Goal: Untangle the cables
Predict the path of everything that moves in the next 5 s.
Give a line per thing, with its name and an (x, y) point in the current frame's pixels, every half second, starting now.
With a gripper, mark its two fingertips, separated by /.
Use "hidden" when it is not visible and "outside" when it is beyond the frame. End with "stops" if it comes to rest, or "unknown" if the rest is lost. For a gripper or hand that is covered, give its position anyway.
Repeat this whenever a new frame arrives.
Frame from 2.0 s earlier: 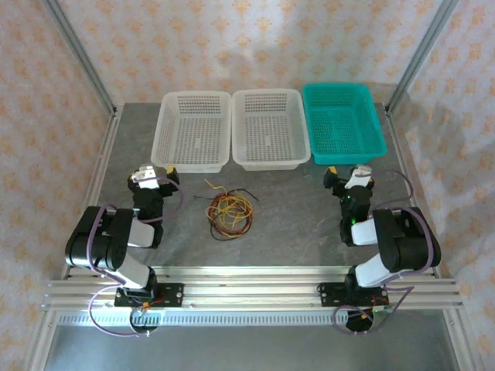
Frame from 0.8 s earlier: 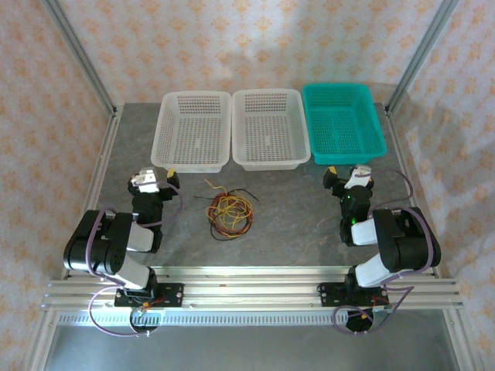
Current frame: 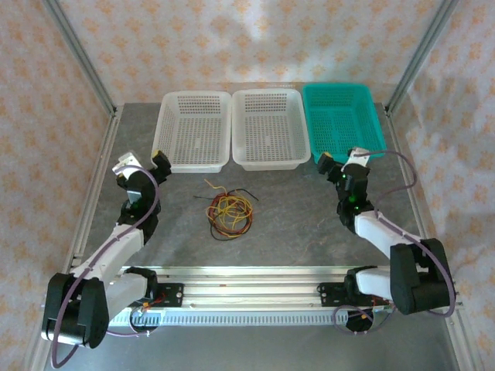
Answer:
short yellow cable: (233, 204) (233, 204) (233, 204) (233, 204) (239, 205) (253, 207) (267, 210) stops
long yellow cable: (228, 207) (228, 207) (228, 207) (228, 207) (234, 208) (248, 211) (261, 214) stops
long yellow cable: (230, 216) (230, 216) (230, 216) (230, 216) (236, 217) (249, 220) (262, 223) stops
red cable: (230, 215) (230, 215) (230, 215) (231, 215) (236, 215) (250, 218) (263, 221) stops
black cable: (229, 213) (229, 213) (229, 213) (230, 213) (235, 213) (248, 216) (261, 219) stops
left gripper: (119, 175)/(156, 152) (135, 178)/(166, 164) (174, 189)/(198, 186) (204, 198)/(214, 207) (225, 203)/(228, 215) (241, 203)/(244, 213) (258, 203)/(259, 210) (252, 207)/(253, 214) stops
right gripper: (325, 154)/(357, 149) (317, 161)/(346, 155) (296, 175)/(322, 167) (285, 182)/(309, 180) (282, 185)/(306, 185) (290, 187)/(310, 189) (298, 190)/(314, 193) (286, 200)/(299, 204) (277, 205)/(286, 211) (273, 204)/(278, 210) (274, 204)/(275, 207)

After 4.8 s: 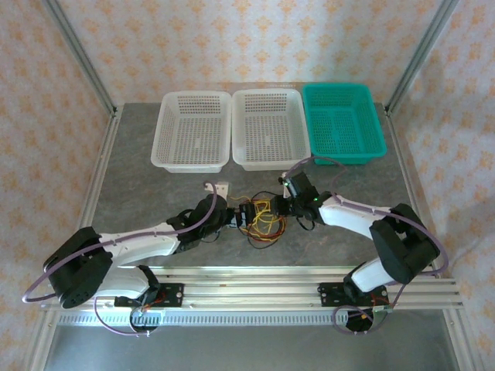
short yellow cable: (266, 209) (267, 205) (268, 201) (268, 198) (266, 198) (265, 198) (265, 198) stops
left gripper: (250, 210)/(251, 216) (253, 207)/(254, 214) (257, 204)/(258, 212) (233, 192)/(252, 199) (232, 192)/(251, 200) (241, 194)/(255, 200) (248, 194)/(256, 201) (253, 194)/(261, 202) (261, 192)/(271, 200) (267, 192)/(279, 200) (265, 199)/(271, 206)
right gripper: (273, 205)/(275, 209) (275, 202)/(277, 206) (278, 198)/(279, 202) (278, 197)/(279, 200) (275, 196)/(275, 200) (273, 197)/(273, 201) (272, 196)/(274, 202) (277, 196)/(282, 203) (285, 197)/(293, 203) (292, 198)/(302, 203) (290, 199)/(299, 206)

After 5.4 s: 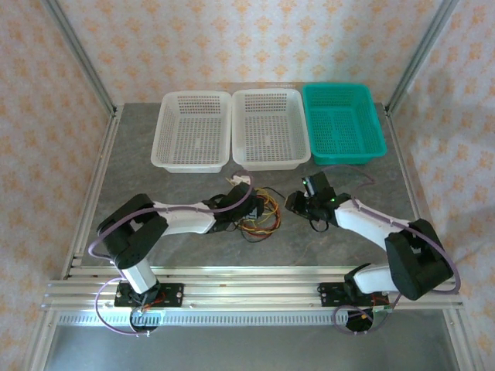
short yellow cable: (265, 198) (262, 196) (262, 196) (265, 194) (273, 193) (283, 189) (293, 176) (308, 156) (311, 150) (306, 156) (300, 157)
long yellow cable: (258, 207) (255, 207) (254, 207) (255, 207) (259, 206) (267, 203) (273, 196) (283, 180) (290, 178) (294, 196) (296, 207)
long yellow cable: (257, 218) (252, 218) (252, 218) (252, 219) (253, 221) (258, 223) (262, 219) (265, 215) (269, 213) (271, 216) (272, 218)
red cable: (258, 215) (254, 214) (254, 214) (254, 214) (256, 215) (263, 213) (271, 207) (273, 201) (275, 200) (279, 206) (282, 209)
black cable: (258, 213) (255, 213) (254, 213) (254, 214) (256, 215) (262, 214) (268, 210) (272, 205) (272, 203) (271, 207) (271, 210)
left gripper: (258, 204)/(261, 208) (252, 203)/(253, 207) (251, 202)/(252, 206) (250, 202)/(251, 206) (249, 203)/(251, 207) (248, 206)/(250, 210) (247, 209)/(248, 213) (247, 209)/(248, 213) (243, 204)/(249, 208) (235, 195)/(249, 200) (227, 182)/(249, 188)
right gripper: (285, 201)/(295, 209) (277, 201)/(288, 209) (274, 200)/(279, 206) (279, 198)/(281, 202) (287, 194)/(288, 198) (297, 189)/(298, 193) (306, 175)/(305, 179) (318, 156)/(317, 160) (322, 152)/(320, 157) (317, 159)/(316, 164) (312, 162)/(311, 166)

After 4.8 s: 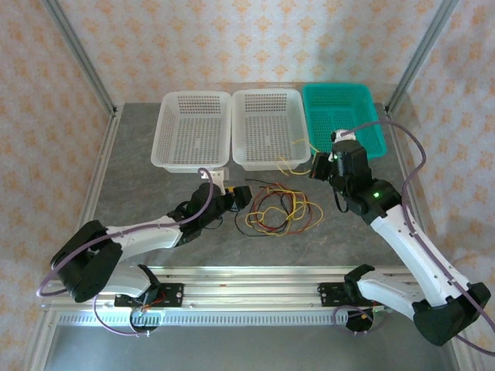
short yellow cable: (302, 161) (296, 150) (323, 127) (339, 113) (333, 131) stops
left gripper: (230, 189)/(250, 195) (221, 170)/(247, 175) (234, 152)/(258, 149) (278, 141)/(299, 141) (298, 148)/(316, 150) (285, 159)/(303, 162) (269, 179)/(285, 183) (260, 200)/(275, 205) (274, 217)/(286, 224) (285, 221)/(295, 229) (287, 214)/(297, 220)
right gripper: (314, 164)/(313, 169) (307, 157)/(306, 161) (326, 134)/(326, 138) (343, 116)/(343, 120) (340, 123)/(343, 128) (338, 119)/(351, 128) (330, 137)/(349, 144) (319, 174)/(337, 178) (315, 204)/(327, 210) (314, 209)/(322, 217) (315, 212)/(319, 217)

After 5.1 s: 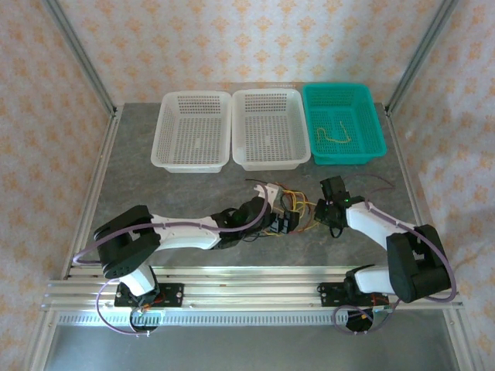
long yellow cable: (297, 207) (295, 203) (292, 192) (293, 186) (295, 185) (297, 186) (295, 186) (286, 183) (291, 173) (323, 162) (317, 158)
red cable: (282, 209) (281, 208) (279, 208) (278, 208) (278, 208) (277, 207) (274, 206) (269, 206) (263, 205) stops
left gripper: (287, 213)/(298, 219) (281, 204)/(293, 210) (282, 195)/(295, 200) (284, 185)/(298, 190) (279, 183)/(284, 187) (267, 188)/(270, 192) (252, 192)/(254, 196) (237, 199)/(240, 202) (230, 201)/(233, 205) (226, 204)/(229, 207) (221, 186)/(243, 192)
right gripper: (316, 213)/(318, 217) (310, 202)/(311, 206) (304, 191)/(305, 195) (304, 187)/(306, 191) (308, 187)/(309, 191) (313, 189)/(315, 192) (316, 188)/(317, 192) (317, 187)/(319, 190) (327, 180)/(328, 184) (340, 173)/(342, 177) (333, 170)/(335, 174)

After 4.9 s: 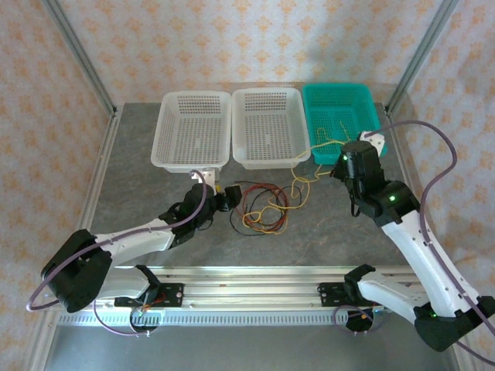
long yellow cable: (319, 158) (309, 156) (319, 147) (336, 120) (349, 111) (340, 117) (332, 125) (331, 122) (333, 117) stops
left gripper: (218, 187)/(240, 192) (233, 181)/(256, 188) (236, 177)/(260, 185) (251, 149)/(275, 156) (276, 135)/(298, 142) (300, 140)/(317, 145) (301, 145)/(315, 149) (290, 146)/(305, 149) (272, 149)/(292, 151) (263, 184)/(280, 185) (261, 204)/(276, 209)
right gripper: (333, 171)/(335, 175) (333, 165)/(335, 169) (343, 161)/(344, 165) (353, 132)/(354, 136) (360, 117)/(361, 121) (356, 119)/(357, 123) (344, 128)/(346, 132) (344, 124)/(347, 129) (350, 110)/(364, 118) (341, 146)/(355, 152) (317, 188)/(331, 193)

